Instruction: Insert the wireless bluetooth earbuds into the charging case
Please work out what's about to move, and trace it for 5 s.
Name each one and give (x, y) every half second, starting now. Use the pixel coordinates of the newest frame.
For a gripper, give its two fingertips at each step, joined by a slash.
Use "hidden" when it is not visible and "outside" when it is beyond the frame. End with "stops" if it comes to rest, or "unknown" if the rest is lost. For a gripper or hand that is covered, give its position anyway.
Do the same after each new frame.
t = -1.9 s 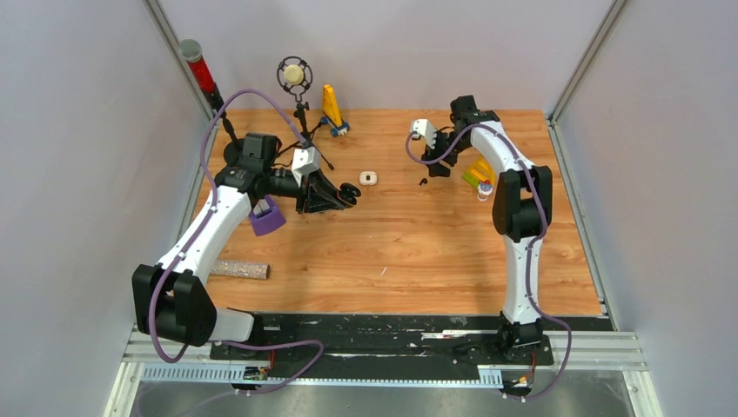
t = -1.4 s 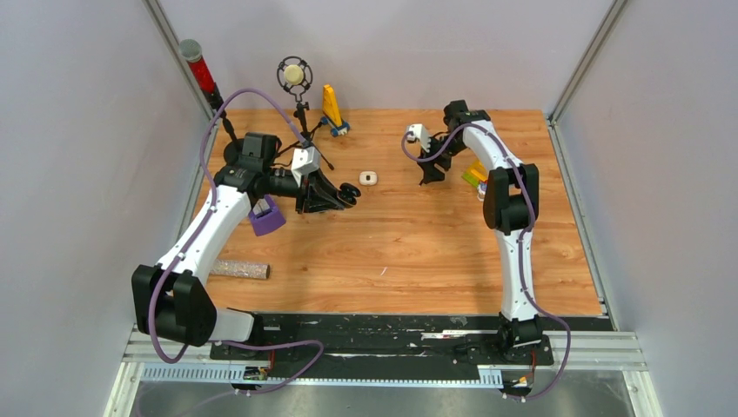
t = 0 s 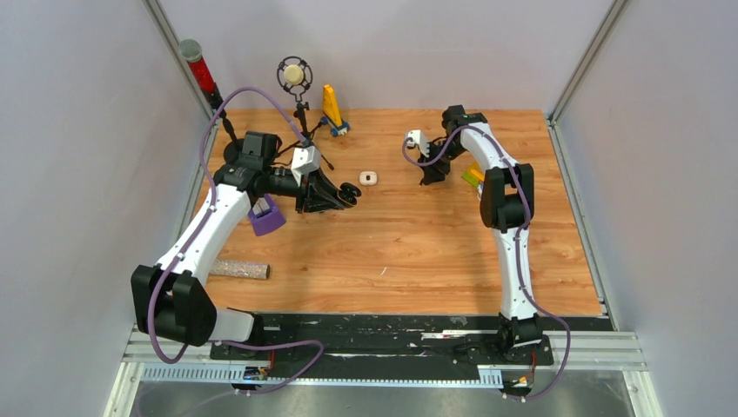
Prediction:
robot's left gripper: (345, 199)/(345, 206) (345, 199)/(345, 206) (345, 199)/(345, 207) (345, 200)/(345, 207) (345, 200)/(345, 207) (345, 200)/(345, 207) (345, 200)/(345, 207) (345, 198)/(345, 206) (351, 194)/(351, 200) (363, 191)/(364, 196) (369, 171)/(370, 175)
robot's right gripper: (426, 183)/(426, 176) (424, 183)/(424, 177) (422, 182)/(422, 177) (423, 183)/(424, 176) (426, 182)/(426, 174) (425, 182)/(425, 174) (425, 180)/(425, 176) (425, 180)/(425, 176) (429, 158)/(430, 153) (416, 132)/(418, 126) (388, 137)/(391, 131)

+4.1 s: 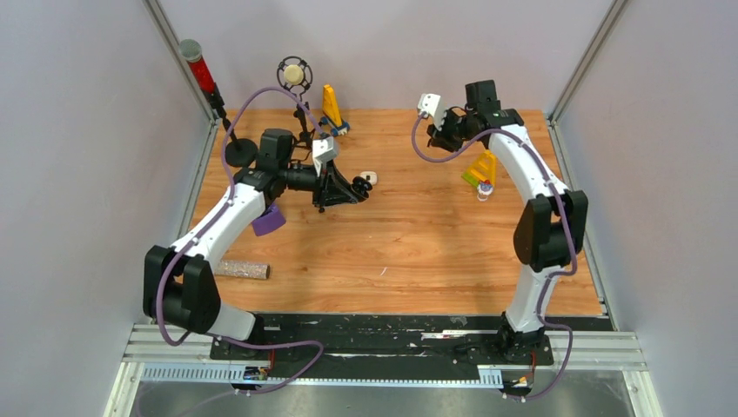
black charging case: (361, 188) hidden hidden hidden hidden hidden hidden hidden (363, 145) (351, 162) (343, 157)
robot's left gripper: (357, 194)/(357, 200) (365, 186)/(366, 191) (369, 166)/(371, 170) (369, 160)/(371, 164) (370, 159)/(371, 163) (370, 159)/(371, 163) (369, 161)/(371, 165) (367, 161)/(369, 164) (363, 155)/(365, 159) (350, 171)/(350, 177) (345, 164)/(346, 170)
robot's right gripper: (432, 144)/(434, 139) (405, 131)/(408, 125) (382, 141)/(385, 135) (373, 145)/(376, 138) (370, 146)/(373, 140) (368, 148)/(371, 142) (366, 153)/(368, 147) (365, 155)/(368, 146) (362, 158)/(366, 147) (411, 117)/(435, 90) (381, 156)/(391, 135)

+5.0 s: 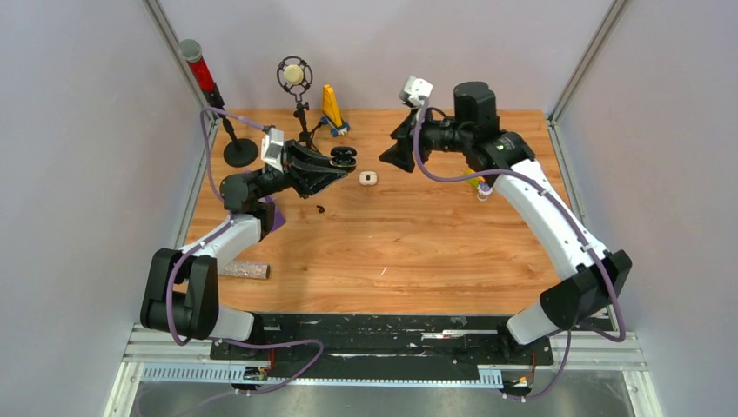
black charging case: (343, 157) (340, 153) (340, 155) (340, 157) (342, 159) (344, 170) (344, 175) stops
robot's left gripper: (345, 163)/(346, 170) (343, 160)/(344, 166) (343, 160)/(344, 167) (343, 163)/(344, 170) (344, 163)/(345, 171) (345, 176)/(346, 184) (345, 183)/(345, 191) stops
robot's right gripper: (380, 157)/(389, 137) (359, 165)/(366, 159) (348, 167)/(351, 164) (346, 168)/(348, 167) (347, 167)/(348, 166) (378, 132)/(390, 125) (405, 168)/(415, 160) (404, 158)/(414, 151) (401, 161)/(409, 155) (398, 164)/(404, 158) (399, 167)/(405, 161)

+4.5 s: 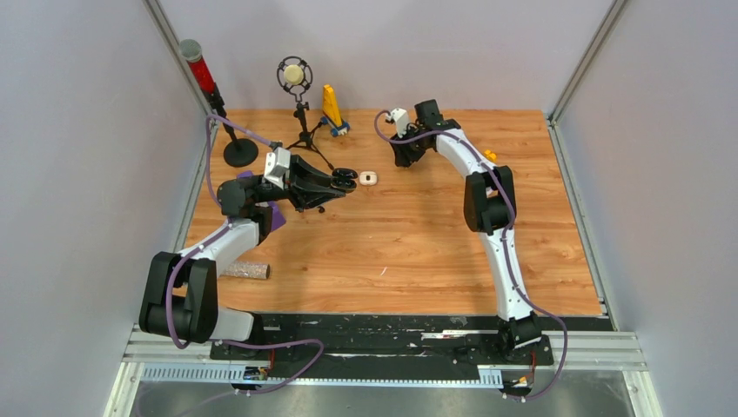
robot's left gripper: (344, 183)/(344, 191) (344, 183)/(344, 191) (344, 183)/(344, 191) (344, 183)/(344, 191) (345, 179)/(345, 186) (346, 176)/(347, 183) (346, 178)/(347, 184) (345, 172)/(347, 178) (344, 168)/(346, 174) (342, 166)/(344, 172) (341, 163)/(342, 168)
robot's right gripper: (398, 164)/(405, 158) (400, 167)/(405, 161) (403, 168)/(407, 164) (406, 168)/(408, 166) (415, 135)/(418, 132) (385, 115)/(388, 107) (354, 141)/(355, 134) (343, 157)/(344, 150) (335, 160)/(335, 153) (335, 159)/(336, 152) (331, 155)/(332, 148)

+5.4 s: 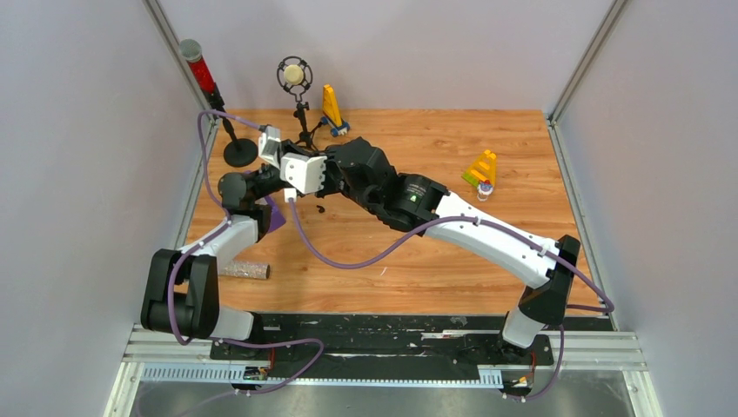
black charging case: hidden hidden (333, 147) (327, 143) hidden hidden hidden hidden (325, 158) (323, 167) (320, 168)
robot's left gripper: (339, 162)/(341, 167) (336, 160)/(338, 165) (335, 155)/(336, 161) (331, 150)/(333, 156) (331, 150)/(333, 155) (330, 150)/(332, 156) (330, 151)/(332, 157) (331, 152)/(332, 158) (326, 156)/(328, 162) (323, 171)/(323, 180) (319, 172)/(319, 181)
robot's right gripper: (329, 156)/(330, 149) (328, 155)/(329, 149) (327, 153)/(328, 147) (324, 157)/(325, 146) (321, 157)/(324, 135) (315, 149)/(325, 111) (334, 137)/(347, 102) (336, 149)/(346, 115) (356, 104)/(379, 63) (368, 156)/(380, 134) (329, 196)/(340, 183)

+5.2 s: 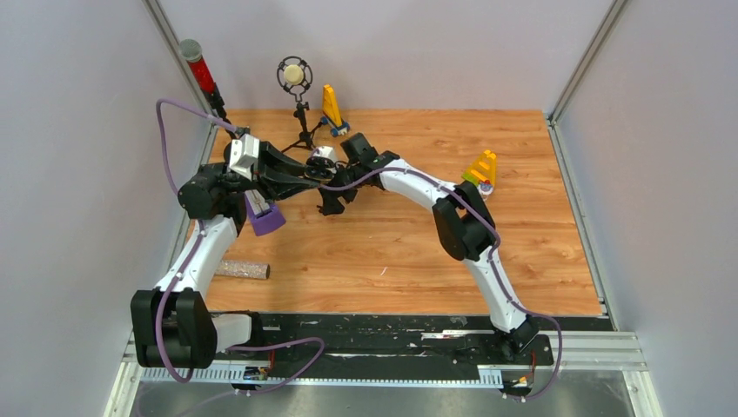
robot's right gripper: (325, 212)/(334, 197) (336, 220)/(334, 197) (331, 218)/(326, 199) (321, 218)/(317, 202) (323, 215)/(321, 202) (323, 213)/(322, 202) (322, 211)/(322, 205) (327, 213)/(326, 209) (334, 204)/(334, 194) (329, 219)/(330, 210) (329, 225)/(332, 217)

